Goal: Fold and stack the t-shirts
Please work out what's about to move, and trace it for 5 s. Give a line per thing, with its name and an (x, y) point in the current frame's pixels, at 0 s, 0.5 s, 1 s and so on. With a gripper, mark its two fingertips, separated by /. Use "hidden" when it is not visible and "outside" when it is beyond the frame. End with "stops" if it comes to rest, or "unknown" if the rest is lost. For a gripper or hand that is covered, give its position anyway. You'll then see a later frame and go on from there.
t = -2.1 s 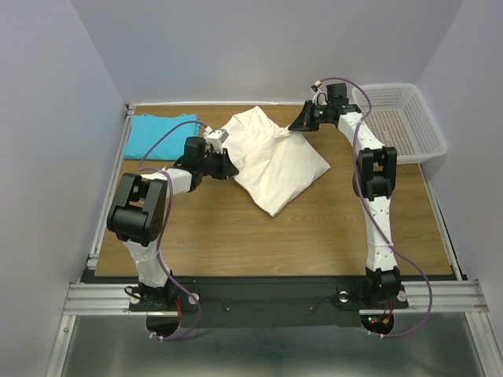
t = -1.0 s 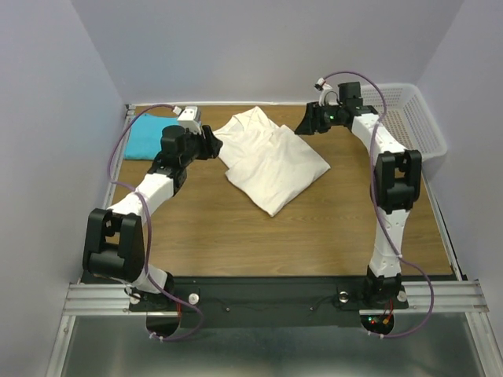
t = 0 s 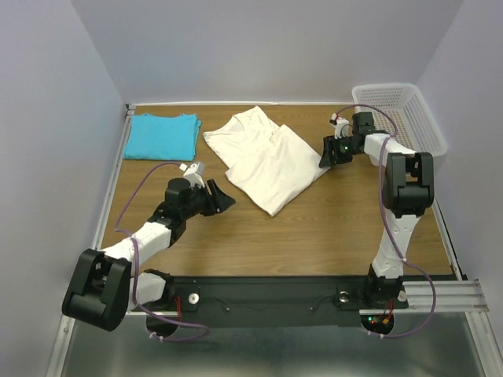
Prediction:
white t-shirt: (270, 159) (270, 163) (291, 181) (291, 181) (291, 181) (291, 181) (291, 181) (291, 184) (292, 189) (293, 194) (291, 189)
robot's left gripper: (225, 201)/(234, 200) (233, 205)/(242, 204) (228, 207)/(238, 207) (249, 215)/(259, 220) (261, 225)/(270, 237) (264, 225)/(267, 239) (266, 232)/(266, 234) (265, 233)/(265, 234) (264, 227)/(265, 228) (250, 209)/(251, 210) (244, 166)/(245, 167)
robot's right gripper: (319, 166)/(329, 164) (326, 183)/(326, 183) (338, 219)/(346, 214) (347, 213)/(353, 198) (341, 231)/(338, 214) (341, 228)/(338, 213) (339, 228)/(337, 214) (337, 217)/(337, 217) (345, 219)/(345, 219) (345, 191)/(345, 191) (339, 177)/(339, 177)

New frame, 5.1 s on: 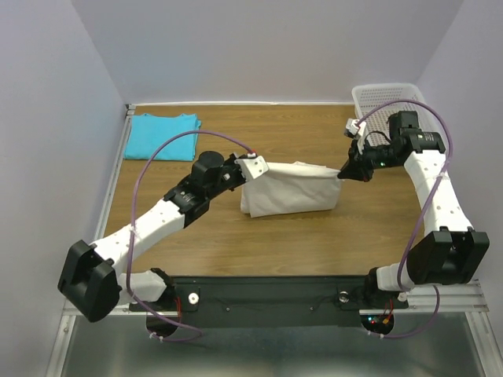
robot's left gripper: (246, 163)/(246, 163) (250, 152)/(250, 152) (251, 147)/(252, 148) (253, 148)/(253, 149) (249, 142)/(254, 149) (221, 107)/(244, 119) (229, 177)/(246, 183) (230, 176)/(247, 180) (231, 176)/(247, 180) (230, 180)/(246, 184) (233, 180)/(249, 184)
robot's right gripper: (339, 175)/(339, 175) (338, 163)/(338, 163) (334, 159)/(334, 159) (332, 157)/(332, 157) (330, 152)/(335, 150) (335, 158)/(344, 155) (344, 195)/(345, 194) (337, 199)/(338, 198) (340, 207)/(342, 206) (331, 195)/(334, 194) (330, 203)/(331, 203)

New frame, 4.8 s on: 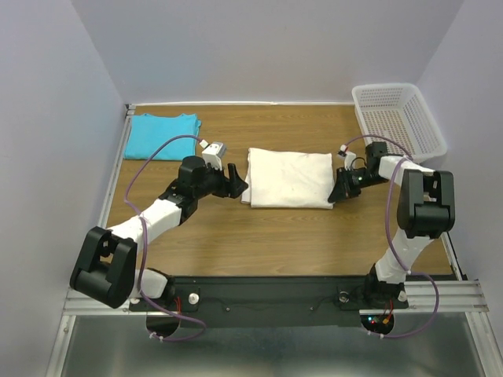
white t-shirt: (290, 179) (291, 179) (291, 179) (291, 179) (291, 179) (291, 179) (295, 180) (299, 177) (301, 177) (279, 169) (264, 162)
robot's left gripper: (232, 181)/(248, 185) (237, 184)/(252, 188) (250, 189)/(261, 190) (260, 200)/(269, 200) (241, 161)/(260, 163) (238, 189)/(256, 186) (259, 196)/(276, 193) (264, 193)/(279, 189) (271, 193)/(271, 193) (244, 170)/(244, 170) (230, 152)/(230, 152)
robot's right gripper: (329, 201)/(330, 201) (329, 200)/(332, 199) (331, 180)/(334, 178) (327, 192)/(329, 192) (335, 170)/(343, 166) (340, 182)/(349, 179) stops

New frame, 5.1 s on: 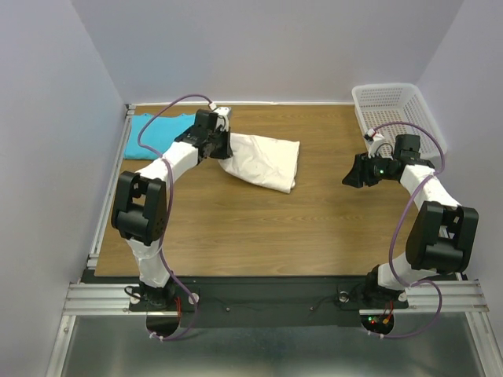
white t-shirt: (262, 161) (265, 176) (264, 177) (263, 177) (263, 177) (258, 173) (233, 154) (218, 141) (200, 130) (185, 126) (174, 122)
robot's left gripper: (232, 154)/(232, 154) (237, 199)/(237, 199) (216, 187)/(232, 183) (209, 175)/(224, 169) (223, 173)/(228, 171) (224, 166)/(224, 166) (211, 136)/(211, 136) (199, 114)/(199, 114) (184, 110)/(184, 110) (163, 103)/(163, 103) (152, 97)/(152, 97)

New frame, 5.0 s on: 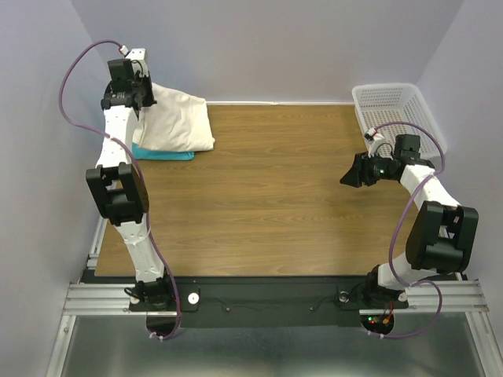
white t-shirt: (173, 122) (167, 122) (161, 123) (160, 127) (160, 129) (159, 131) (159, 131) (159, 131) (159, 131) (159, 131) (155, 134)
robot's left gripper: (151, 97)/(151, 97) (142, 98)/(142, 98) (136, 101)/(136, 101) (134, 107)/(134, 107) (123, 104)/(142, 101) (177, 99)/(195, 106) (189, 125)/(203, 136) (192, 130)/(205, 141) (195, 138)/(195, 139) (188, 130)/(188, 130) (172, 120)/(172, 120)

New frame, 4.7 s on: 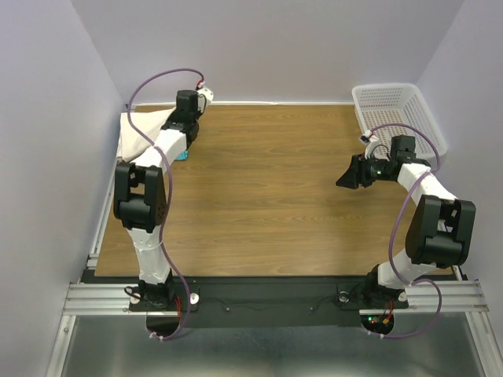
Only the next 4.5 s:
robot's left gripper: (177, 117)/(177, 117) (177, 124)/(177, 124) (192, 140)/(192, 140) (189, 151)/(201, 156) (145, 122)/(170, 122) (150, 153)/(174, 152) (151, 167)/(177, 165) stops
robot's right gripper: (336, 183)/(343, 180) (336, 183)/(343, 180) (336, 183)/(343, 180) (336, 183)/(343, 180) (337, 183)/(344, 180) (347, 175)/(357, 170) (357, 165)/(381, 160) (374, 157)/(401, 163) (375, 159)/(402, 165) unknown

